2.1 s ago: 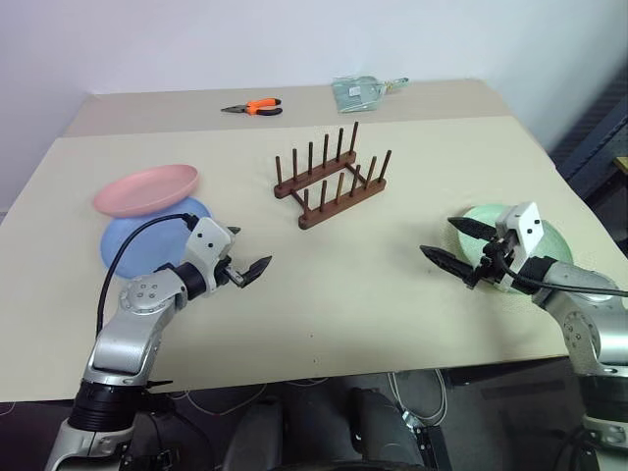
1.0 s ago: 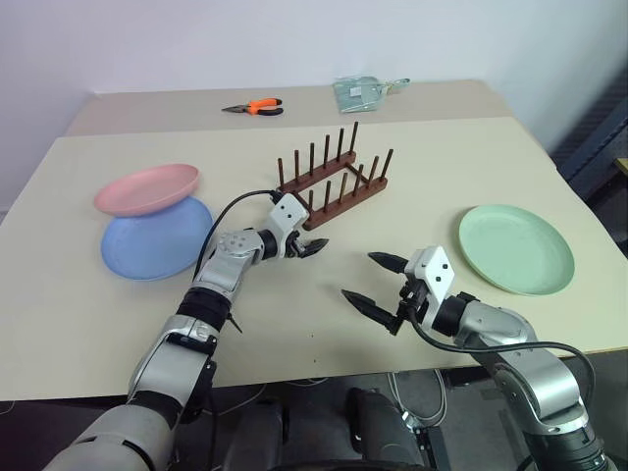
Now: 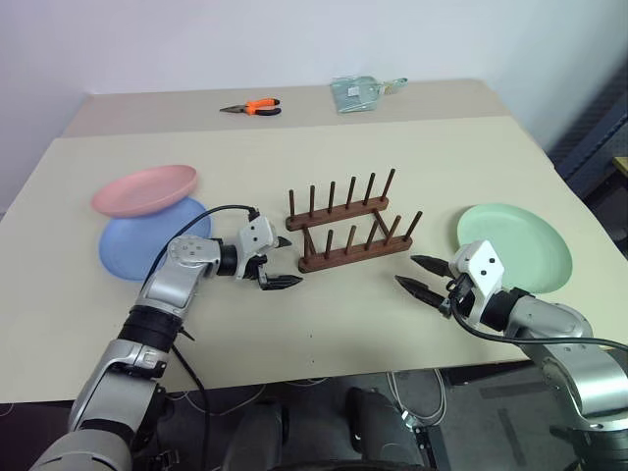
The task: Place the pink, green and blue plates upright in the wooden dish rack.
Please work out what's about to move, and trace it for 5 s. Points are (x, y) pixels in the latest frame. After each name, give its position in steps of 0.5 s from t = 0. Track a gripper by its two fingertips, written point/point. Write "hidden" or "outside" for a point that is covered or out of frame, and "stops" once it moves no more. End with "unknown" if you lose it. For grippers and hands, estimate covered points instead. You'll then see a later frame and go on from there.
wooden dish rack: (351, 225) (357, 225) (354, 207) stops
pink plate: (146, 190) (146, 190) (146, 190) (146, 190) (163, 184) (248, 155) (333, 126) (381, 108) (420, 86) (422, 116) (410, 161)
left gripper: (292, 243)/(303, 279) (312, 284)/(317, 298) (309, 246)/(322, 256) (259, 226)/(281, 239) (124, 199)/(139, 182) (197, 171)/(207, 158) (270, 143)/(275, 135) (276, 123)/(284, 113) (251, 154)/(272, 150) (330, 246)/(347, 275) (334, 246)/(357, 282)
right gripper: (410, 257)/(394, 276) (396, 263)/(394, 266) (391, 239)/(386, 246) (379, 235)/(362, 257) (368, 234)/(351, 263) (360, 206)/(349, 243) (352, 178)/(346, 223) (360, 168)/(362, 186) (406, 124)/(403, 130) (431, 110)/(425, 112) (421, 130)/(415, 132)

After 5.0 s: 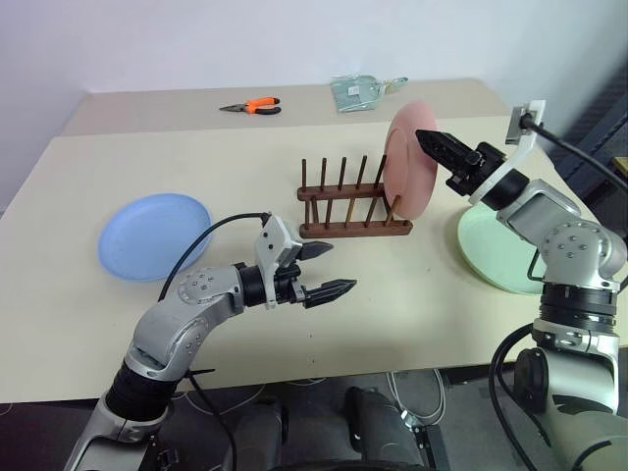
green plate: (516, 249) (516, 249) (516, 249) (449, 188) (381, 126) (359, 119) (364, 146) (369, 167) (375, 169) (373, 168) (369, 168)
blue plate: (156, 237) (156, 237) (156, 237) (156, 237) (156, 237) (156, 237) (156, 237) (157, 237) (172, 224) (228, 157) (288, 99)
left gripper: (334, 246)/(357, 282) (339, 238)/(365, 279) (344, 238)/(368, 279) (329, 239)/(353, 277) (314, 239)/(339, 276) (272, 237)/(297, 263) (178, 229)/(202, 233) (107, 233)/(128, 217) (133, 259)/(142, 245) (175, 182)/(180, 173) (221, 113)/(226, 107)
right gripper: (421, 130)/(415, 132) (455, 193)/(438, 202) (477, 259)/(460, 273) (427, 180)/(414, 189) (376, 101)/(369, 104) (355, 82)/(345, 94) (344, 97)/(323, 138) (334, 114)/(305, 176) (328, 136)/(301, 193) (317, 147)/(298, 205) (299, 154)/(299, 190)

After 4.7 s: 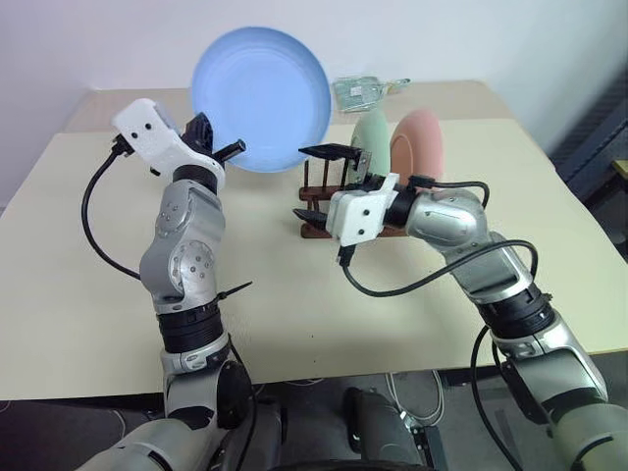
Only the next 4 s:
green plate: (370, 168) (368, 168) (380, 169) (388, 170) (388, 170) (388, 170) (389, 170) (381, 169) (374, 168)
blue plate: (261, 99) (306, 99) (291, 60) (298, 77) (321, 149) (321, 169) stops
left gripper: (198, 119)/(203, 112) (235, 110)/(241, 104) (201, 153)/(225, 146) (207, 184)/(239, 185) (255, 199)/(281, 212) (278, 216)/(301, 233) (310, 233)/(330, 254) (319, 238)/(338, 261) (303, 239)/(323, 260)
right gripper: (298, 149)/(292, 210) (300, 157)/(304, 177) (292, 88)/(279, 99) (299, 73)/(284, 77) (329, 109)/(315, 108) (380, 115)/(363, 116) (424, 170)/(421, 175) (402, 198)/(399, 202) (420, 207)/(417, 212)

